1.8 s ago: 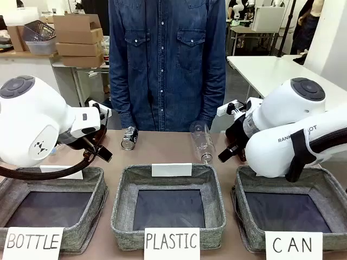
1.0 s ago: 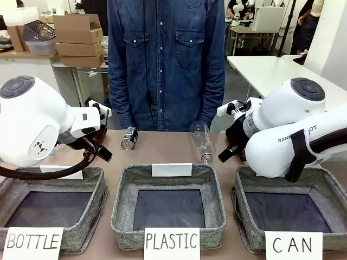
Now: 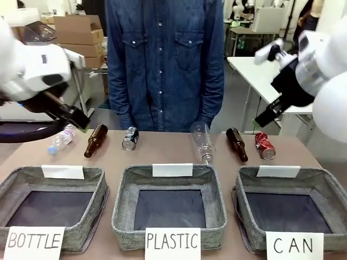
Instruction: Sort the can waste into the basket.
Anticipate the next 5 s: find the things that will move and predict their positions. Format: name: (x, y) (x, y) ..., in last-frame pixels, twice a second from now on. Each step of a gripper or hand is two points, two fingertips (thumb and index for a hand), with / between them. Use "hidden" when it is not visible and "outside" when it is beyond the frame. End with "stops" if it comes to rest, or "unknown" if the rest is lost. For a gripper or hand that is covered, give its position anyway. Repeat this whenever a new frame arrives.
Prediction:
small plastic bottle with pink label and blue cap: (62, 138) (62, 138) (62, 138) (62, 138) hidden hidden hidden (170, 181) (163, 204) (158, 208) (157, 208)
hand on the left: outside outside outside (128, 103)/(125, 109) outside outside outside (171, 178)/(160, 191) (163, 192)/(151, 205) (148, 123)/(143, 131) outside
robot's left gripper: (84, 130)/(58, 117) (84, 132)/(61, 124) (14, 94)/(18, 108) (13, 71)/(18, 94) (3, 76)/(11, 98) (14, 86)/(14, 108) outside outside outside (35, 83)/(25, 103) (97, 105)/(72, 112)
robot's right gripper: (275, 106)/(254, 122) (285, 117)/(263, 128) (327, 97)/(321, 79) (345, 83)/(346, 55) (345, 87)/(344, 59) stops

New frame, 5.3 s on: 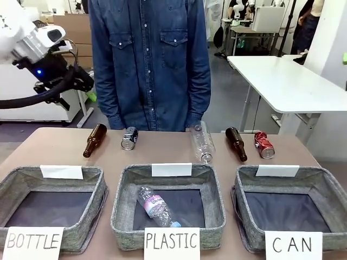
small plastic bottle with pink label and blue cap: (157, 208) (157, 208) (157, 208) (157, 208) (157, 208) (157, 208) (156, 208) (149, 209) stops
black can: (130, 138) (130, 138) (130, 138) (130, 138) (129, 138) (119, 132) (101, 120) (98, 116) (98, 117) (109, 129) (106, 120)
large clear plastic bottle: (202, 142) (202, 142) (200, 138) (193, 130) hidden hidden (176, 140) (175, 204) stops
hand on the right: (187, 138)/(191, 145) (190, 133)/(194, 138) (195, 121)/(204, 127) (181, 120)/(203, 131) outside outside (181, 126)/(199, 156) (170, 182)/(191, 201) (184, 104)/(180, 107) (190, 139)/(194, 146) (191, 141)/(195, 148)
robot's left gripper: (95, 101)/(71, 109) (128, 124)/(105, 130) (137, 134)/(116, 137) (136, 140)/(121, 141) (133, 141)/(128, 141) (131, 139)/(123, 139) (109, 123)/(101, 124) (109, 123)/(101, 124) (106, 118)/(97, 120) (117, 131)/(109, 131) (110, 145)/(106, 137)

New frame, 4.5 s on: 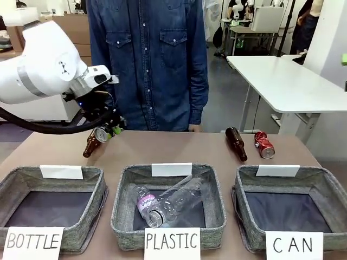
brown glass bottle: (95, 140) (95, 140) (95, 140) (95, 140) hidden hidden (83, 38) (53, 158) (46, 207) (53, 209) (53, 209)
black can: (109, 129) (106, 120) (120, 115) (190, 132) (286, 163) (285, 179) (277, 208) stops
hand on the left: outside outside outside (120, 111)/(105, 114) (145, 62)/(142, 76) outside (94, 40)/(67, 35) (65, 158)/(33, 159) outside outside outside
hand on the right: (190, 139)/(194, 146) (191, 141)/(195, 148) (194, 143)/(197, 149) (196, 144)/(200, 150) outside outside outside outside outside (187, 144)/(190, 150) (188, 143)/(192, 149)
robot's left gripper: (117, 131)/(109, 131) (110, 145)/(106, 137) (114, 133)/(109, 125) (206, 143)/(203, 132) (291, 175)/(285, 166) (297, 184)/(282, 166) (299, 181)/(284, 162) (299, 181)/(282, 161) (296, 179)/(279, 160) (279, 151)/(262, 134) (148, 98)/(129, 93)
robot's right gripper: (346, 87)/(344, 59) (346, 86)/(345, 59) (346, 86)/(345, 59) outside outside outside stops

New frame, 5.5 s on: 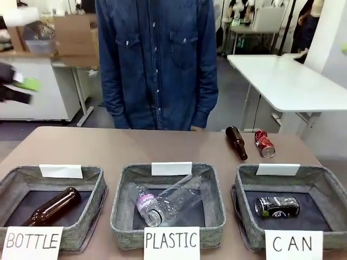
brown glass bottle: (236, 144) (236, 144) (220, 136) hidden hidden hidden hidden (48, 165) (40, 191) (36, 207) (36, 207)
hand on the left: outside outside outside outside outside outside outside (76, 147)/(52, 146) (95, 120)/(86, 124) (106, 104)/(106, 112) outside
hand on the right: (191, 140)/(195, 147) (218, 127)/(230, 132) (209, 130)/(226, 136) outside outside outside outside (197, 132)/(201, 138) (196, 135)/(199, 142) (194, 137)/(197, 144) (190, 139)/(194, 146)
robot's left gripper: (40, 89)/(33, 99) (8, 78)/(8, 94) (16, 82)/(13, 97) stops
robot's right gripper: outside/(344, 49) (290, 83)/(289, 46) (299, 81)/(298, 43) (299, 82)/(297, 46) outside/(344, 90) outside/(343, 96) (303, 130)/(280, 133) (297, 139)/(274, 140) (279, 143)/(258, 141) (272, 146)/(251, 146) (263, 148)/(258, 148)

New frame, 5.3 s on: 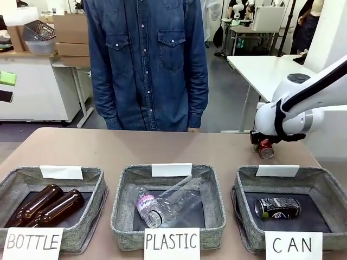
black can: (277, 208) (277, 208) (277, 208) (277, 208) (277, 208) (277, 208) (277, 208) (273, 204) (268, 199) stops
dented red can: (265, 145) (267, 144) (272, 134) (298, 119) (310, 144) (319, 165) (315, 167) (310, 195) (306, 223) stops
hand on the right: (188, 140)/(192, 147) (191, 141)/(195, 148) (198, 143)/(202, 149) (199, 145)/(203, 151) outside outside outside outside outside outside outside
robot's right gripper: (265, 148)/(255, 147) (261, 149)/(260, 149) (266, 141)/(266, 141) (281, 129)/(281, 129) (307, 180)/(307, 180) (315, 182)/(315, 182) (310, 177)/(316, 183) (306, 170)/(321, 187) (301, 167)/(318, 187) (277, 130)/(276, 125) (254, 120)/(244, 98)

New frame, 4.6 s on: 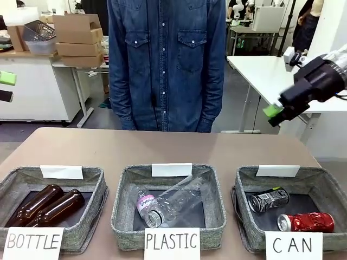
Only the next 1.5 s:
robot's right gripper: (271, 125)/(266, 115) (254, 121)/(244, 99) (254, 121)/(244, 102) (255, 121)/(245, 101)

